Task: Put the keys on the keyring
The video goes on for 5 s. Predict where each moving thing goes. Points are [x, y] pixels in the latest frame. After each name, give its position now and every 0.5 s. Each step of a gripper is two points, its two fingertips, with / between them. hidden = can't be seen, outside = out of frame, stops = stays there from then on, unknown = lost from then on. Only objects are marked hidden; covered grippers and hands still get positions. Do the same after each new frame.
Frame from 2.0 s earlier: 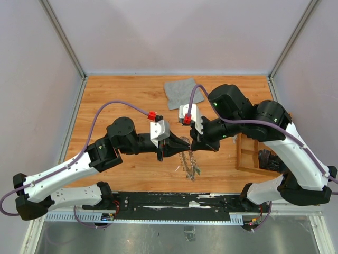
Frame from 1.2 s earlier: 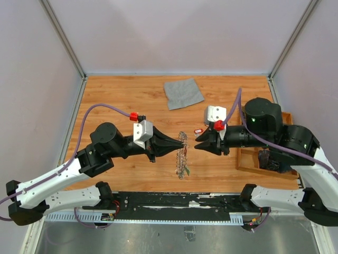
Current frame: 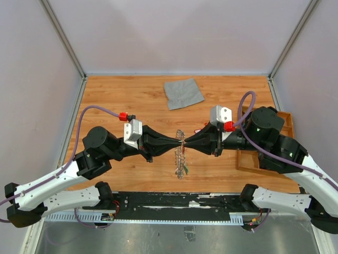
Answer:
large metal keyring disc: [180, 154] [181, 155] [180, 155] [186, 155] [190, 156] [190, 156] [190, 156] [187, 155] [183, 155] [179, 156] [179, 157]
key with green tag: [186, 169] [189, 170] [189, 169] [196, 168] [200, 168] [199, 169] [197, 170] [194, 169] stops
key with red tag: [183, 149] [183, 149] [183, 150] [189, 150] [193, 151] [194, 151] [193, 151] [189, 150] [184, 148] [182, 150] [182, 152]
robot's left gripper: [181, 142]/[181, 142] [181, 143]/[181, 143] [180, 142]/[181, 143] [181, 140]/[182, 145] [187, 140]/[188, 147] [190, 141]/[191, 148] [191, 145]/[191, 146] [189, 145]/[189, 145] [183, 144]/[183, 144] [179, 145]/[179, 145] [179, 147]/[179, 147]
robot's right gripper: [184, 144]/[184, 141] [181, 144]/[182, 143] [181, 144]/[181, 144] [187, 145]/[187, 145] [193, 147]/[193, 147] [192, 147]/[192, 147] [191, 146]/[191, 146] [189, 147]/[189, 144] [186, 143]/[187, 137] [183, 149]/[183, 143] [182, 149]/[182, 145]

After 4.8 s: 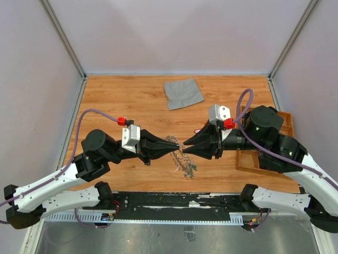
robot's right gripper: [183, 150]/[183, 144] [182, 147]/[182, 147] [183, 146]/[183, 146] [183, 145]/[183, 145] [182, 144]/[182, 144] [183, 142]/[183, 142] [186, 142]/[186, 142] [184, 145]/[184, 145] stops

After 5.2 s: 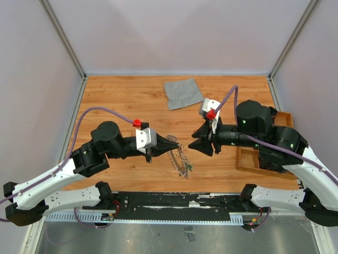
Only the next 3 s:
large metal keyring disc: [178, 156] [176, 155] [166, 155] [156, 157] [160, 150] stops
key with green tag: [190, 167] [185, 163] [175, 161] [171, 158] [182, 148] stops
key with red tag: [181, 150] [178, 150] [170, 150] [167, 148] [174, 142] stops
robot's left gripper: [179, 146]/[179, 146] [178, 146]/[178, 146] [164, 147]/[164, 147] [162, 142]/[162, 142] [160, 126]/[169, 130] [139, 119]/[155, 125] [120, 127]/[137, 130]
robot's right gripper: [188, 145]/[191, 137] [189, 145]/[199, 128] [191, 141]/[207, 126] [191, 142]/[209, 129] [197, 147]/[214, 135] [206, 142]/[225, 131] [219, 144]/[239, 136]

